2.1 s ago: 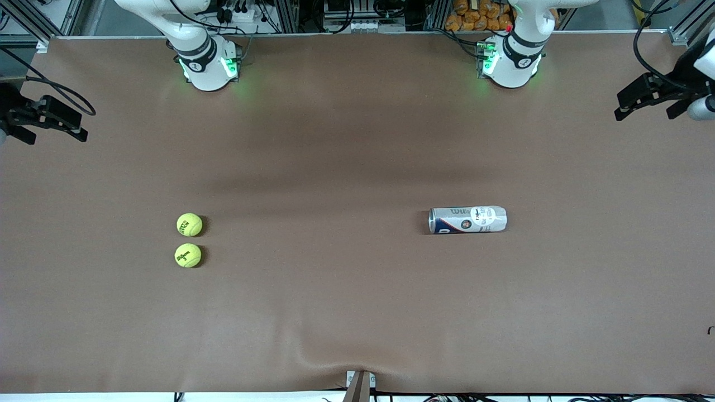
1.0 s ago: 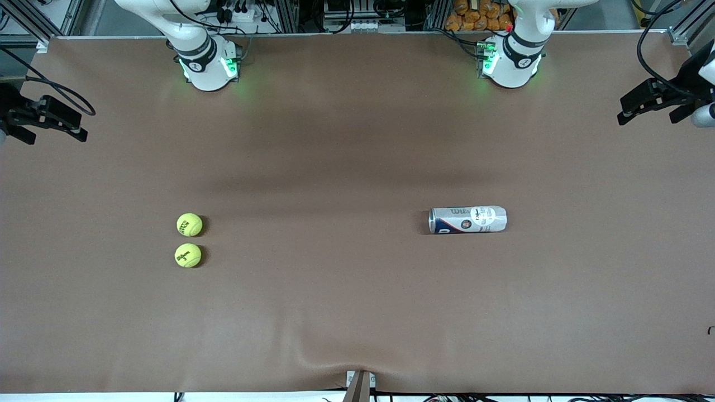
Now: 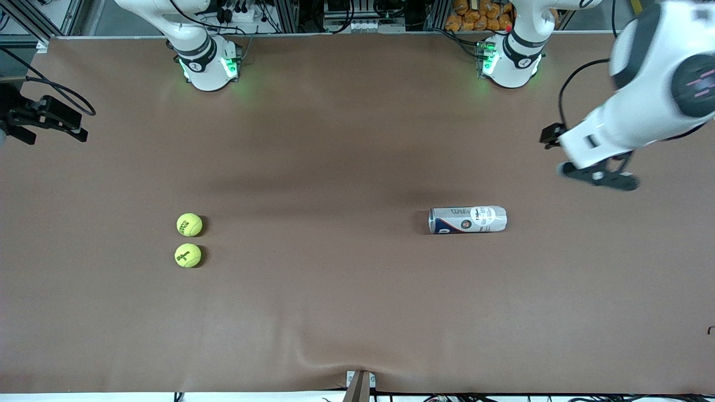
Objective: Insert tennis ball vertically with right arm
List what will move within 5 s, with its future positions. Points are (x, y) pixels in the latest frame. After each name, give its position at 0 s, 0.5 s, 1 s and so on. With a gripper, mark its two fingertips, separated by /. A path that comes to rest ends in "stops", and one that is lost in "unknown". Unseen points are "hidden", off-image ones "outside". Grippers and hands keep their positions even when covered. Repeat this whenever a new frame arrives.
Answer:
robot's left gripper: (548, 146)/(591, 155) (518, 162)/(548, 185) (505, 178)/(522, 208) (509, 184)/(519, 215) (505, 191)/(510, 221) (495, 196)/(499, 225) (493, 200)/(497, 229) (490, 201)/(494, 230) stops

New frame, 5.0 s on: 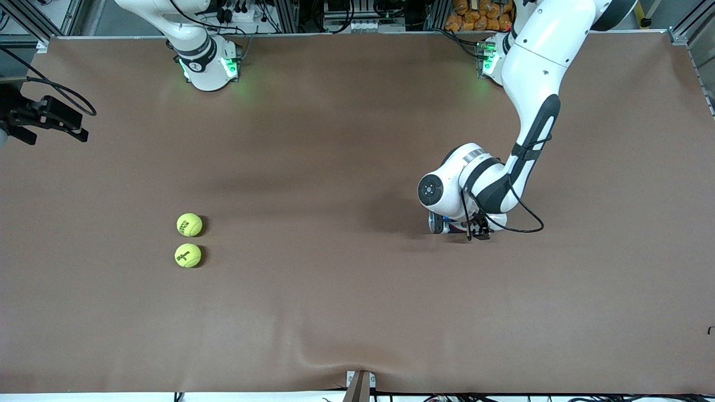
tennis ball can: (468, 220) (468, 220) (467, 220) (466, 219) (445, 218) (384, 215) (328, 215) (311, 216) (312, 213) (319, 212) (320, 211)
robot's left gripper: (488, 203)/(491, 230) (488, 205)/(491, 229) (488, 206)/(491, 228) (487, 207)/(489, 228) (477, 208)/(480, 229) (400, 200)/(408, 221) (341, 208)/(354, 226) (318, 213)/(332, 232) (312, 213)/(325, 231) (316, 212)/(329, 230) (318, 211)/(331, 229)
robot's right gripper: (38, 140)/(86, 138) (38, 140)/(86, 138) (38, 140)/(86, 138) (38, 140)/(86, 138) (38, 140)/(86, 138) (38, 140)/(86, 138) (38, 141)/(85, 138) (40, 160)/(87, 158) (64, 209)/(107, 207) (102, 247)/(140, 245) (143, 258)/(175, 258)

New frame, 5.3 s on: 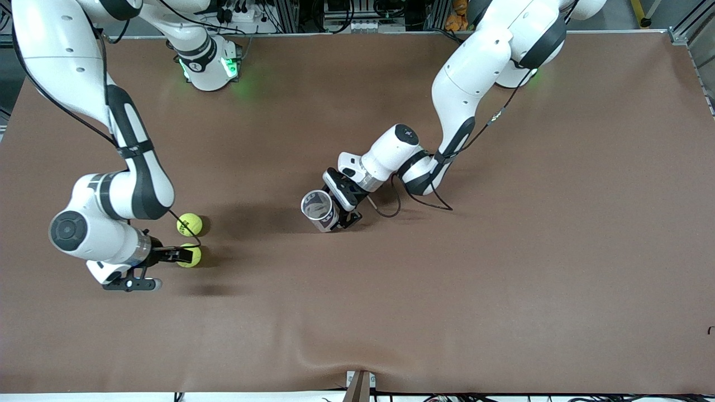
yellow tennis ball: (188, 256) (188, 256) (188, 256) (188, 256) (195, 244) (256, 219) (295, 203) (310, 200) (318, 205) (321, 212) (321, 213)
robot's right gripper: (156, 260)/(187, 260) (166, 259)/(196, 258) (170, 257)/(200, 257) (177, 259)/(198, 258) (176, 251)/(199, 254) (244, 217)/(268, 226) (284, 198)/(307, 209) (297, 196)/(319, 207) (304, 196)/(326, 207) (294, 196)/(325, 212) (210, 220)/(244, 235)

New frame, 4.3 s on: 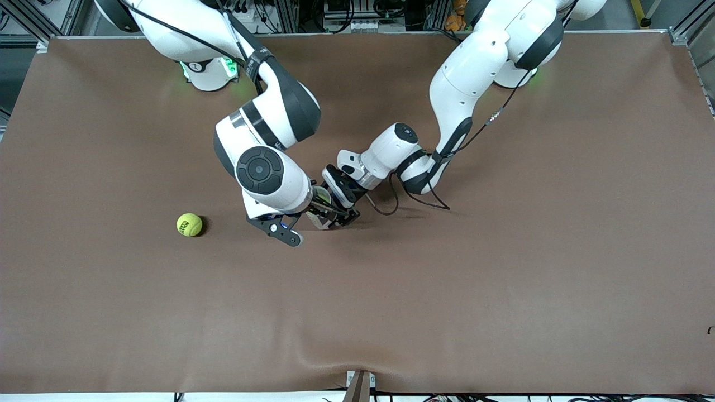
yellow tennis ball: (190, 224) hidden hidden (190, 224) (190, 224) (190, 225) (187, 227) (206, 231) (269, 215) (311, 199) (317, 201)
robot's right gripper: (296, 196)/(326, 212) (254, 209)/(287, 226) (157, 230)/(193, 238) (166, 236)/(197, 236) (162, 229)/(192, 227) (170, 226)/(199, 224) (176, 228)/(197, 226) (180, 236)/(203, 237) (265, 211)/(288, 220) (307, 191)/(329, 199) (305, 195)/(327, 203)

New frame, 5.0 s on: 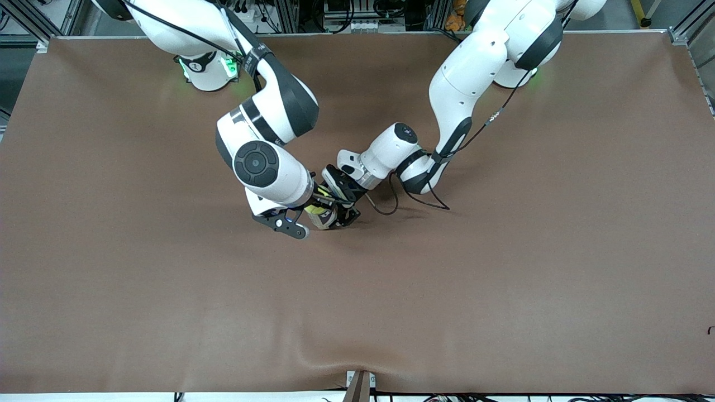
robot's left gripper: (315, 206)/(329, 227) (316, 206)/(331, 227) (317, 206)/(331, 227) (317, 204)/(332, 227) (318, 205)/(334, 228) (329, 204)/(345, 226) (350, 199)/(368, 220) (384, 213)/(409, 231) (437, 241)/(468, 254) (491, 265)/(529, 273) (583, 253)/(632, 254)
robot's right gripper: (304, 195)/(327, 204) (296, 193)/(327, 206) (231, 194)/(263, 214) (101, 206)/(137, 220) (29, 159)/(79, 164) (37, 129)/(84, 133) (41, 137)/(89, 139) (41, 144)/(89, 147) stops

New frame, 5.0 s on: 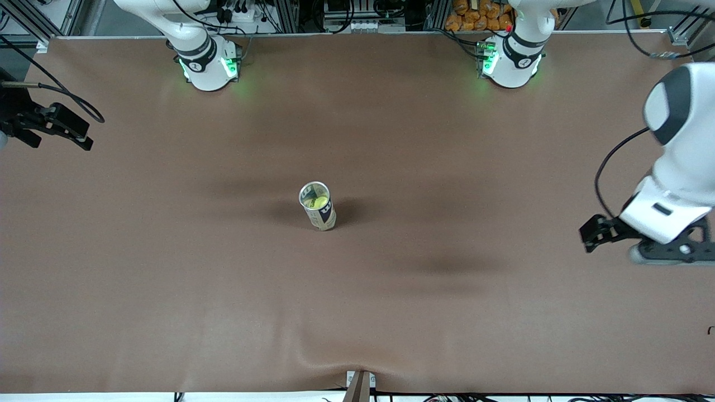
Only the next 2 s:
robot's left gripper: (589, 250)/(638, 250) (618, 217)/(663, 212) (631, 199)/(678, 193) (614, 175)/(662, 170) (611, 146)/(660, 141)

